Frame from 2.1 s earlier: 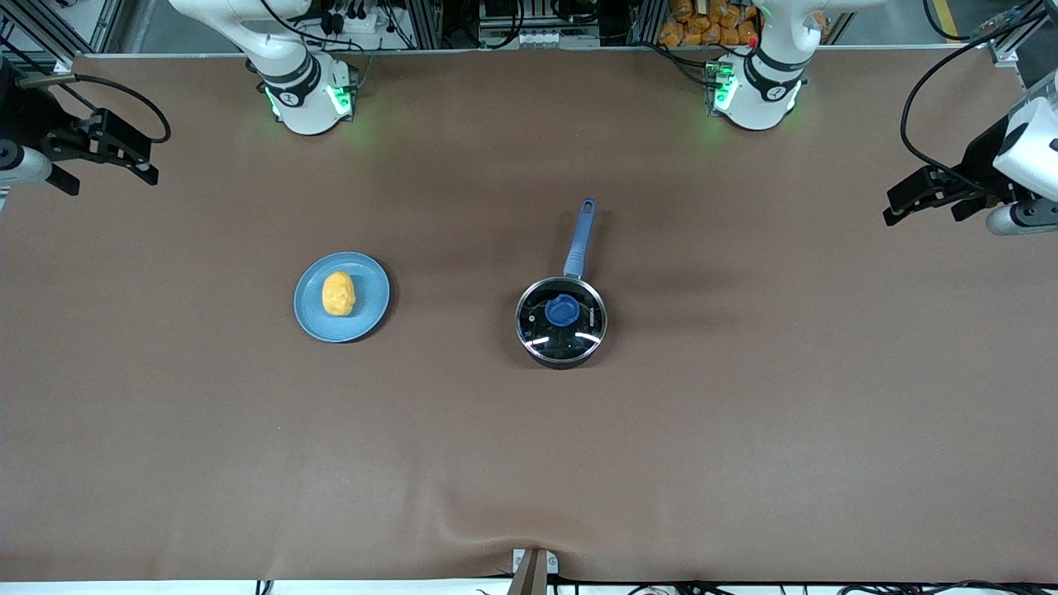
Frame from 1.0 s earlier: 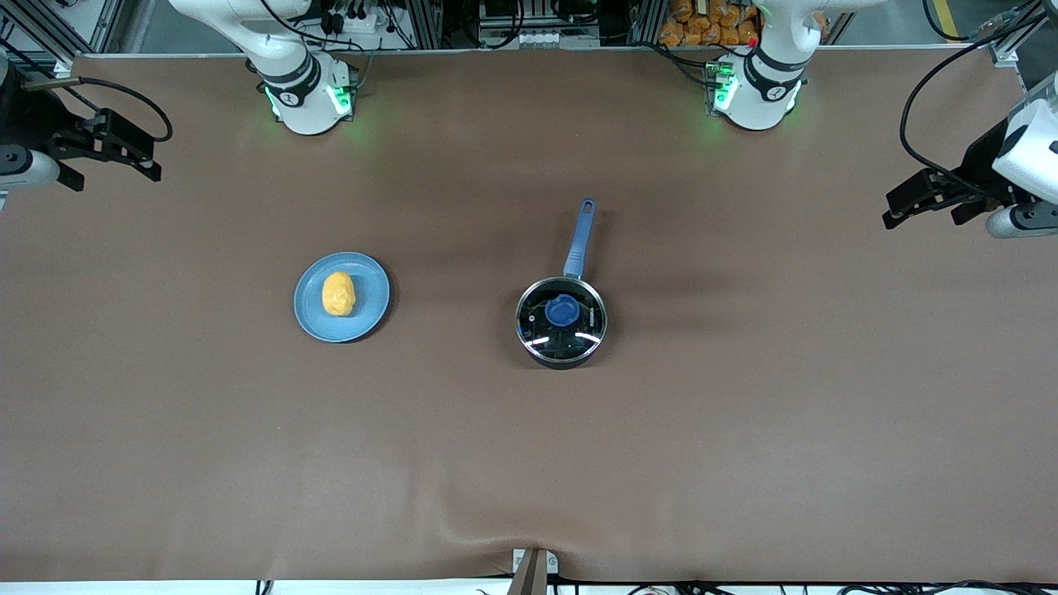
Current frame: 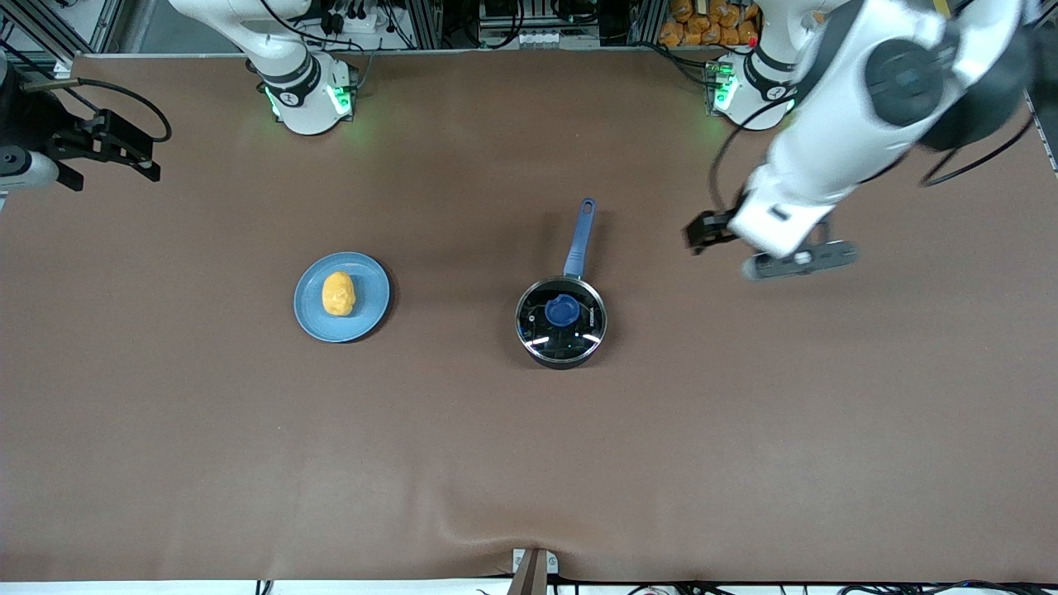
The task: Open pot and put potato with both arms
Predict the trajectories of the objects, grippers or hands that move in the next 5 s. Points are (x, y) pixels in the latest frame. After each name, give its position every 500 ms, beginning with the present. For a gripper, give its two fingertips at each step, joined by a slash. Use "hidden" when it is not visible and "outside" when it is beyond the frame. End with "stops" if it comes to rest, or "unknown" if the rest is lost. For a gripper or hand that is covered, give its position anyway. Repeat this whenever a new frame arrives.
glass lid with blue knob: (560, 321) (560, 321) (560, 321) (560, 321) (560, 321) (560, 321) (563, 321) (630, 308) (705, 294) (780, 281) (815, 306)
robot's left gripper: (696, 250)/(753, 241) (598, 288)/(649, 277) (555, 299)/(602, 288) (543, 308)/(588, 295) (545, 315)/(590, 302) (543, 317)/(587, 303) (549, 318)/(580, 308) (567, 329)/(600, 315) (661, 309)/(698, 295) (773, 277)/(811, 268) (820, 302)/(855, 296)
robot's right gripper: (86, 184)/(156, 175) (86, 184)/(157, 175) (87, 184)/(157, 175) (89, 184)/(159, 175) (89, 184)/(159, 175) (90, 183)/(160, 173) (90, 183)/(160, 173) (91, 183)/(160, 173) (97, 192)/(164, 183) (143, 248)/(203, 240) (181, 296)/(235, 289)

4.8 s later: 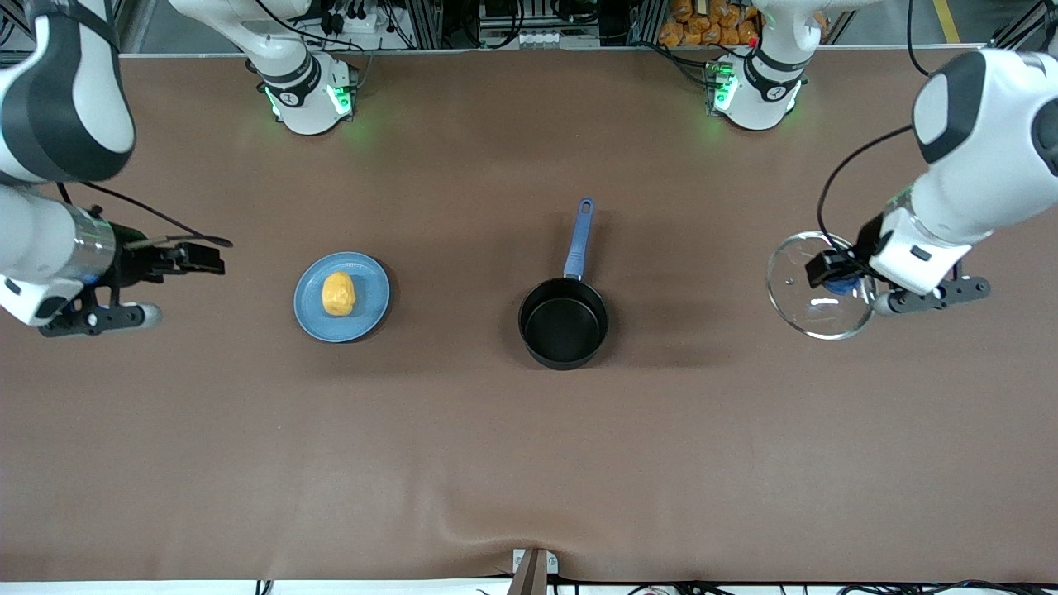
glass lid with blue knob: (822, 286) (807, 329) (785, 350) (775, 358) (768, 363) (763, 365) stops
yellow potato: (339, 294) (339, 294) (339, 294) (339, 294) (339, 294) (339, 294) (340, 304) (405, 320) (512, 323) (551, 319) (564, 315)
robot's left gripper: (811, 283)/(849, 276) (800, 327)/(833, 321) (778, 349)/(809, 344) (768, 357)/(798, 353) (762, 362)/(791, 357) (755, 364)/(784, 360) (753, 367)/(794, 361) (776, 357)/(821, 350) (828, 299)/(883, 291) (865, 257)/(928, 249) (867, 253)/(931, 246)
robot's right gripper: (163, 275)/(220, 267) (214, 301)/(264, 294) (283, 299)/(328, 294) (302, 297)/(344, 293) (309, 294)/(347, 290) (321, 291)/(352, 289) (323, 300)/(350, 299) (381, 308)/(411, 311) (502, 316)/(532, 319) (548, 311)/(576, 314) (552, 308)/(579, 310)

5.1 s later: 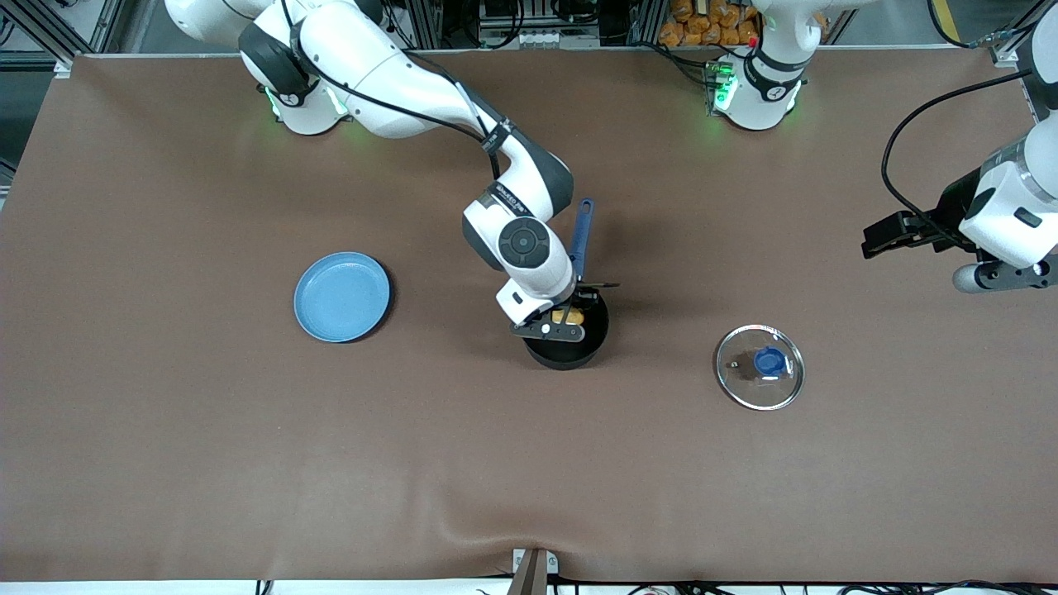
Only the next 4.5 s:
robot's left gripper: (867, 253)/(931, 246) (866, 251)/(930, 245) (860, 234)/(923, 228) (873, 210)/(936, 207) (867, 215)/(929, 212) stops
robot's right gripper: (554, 307)/(581, 309) (558, 309)/(584, 311) (548, 312)/(587, 314) (543, 314)/(588, 318) (488, 330)/(540, 336) (354, 342)/(407, 356) (215, 300)/(274, 320) (132, 253)/(206, 260) (75, 241)/(149, 243) (74, 217)/(147, 216)

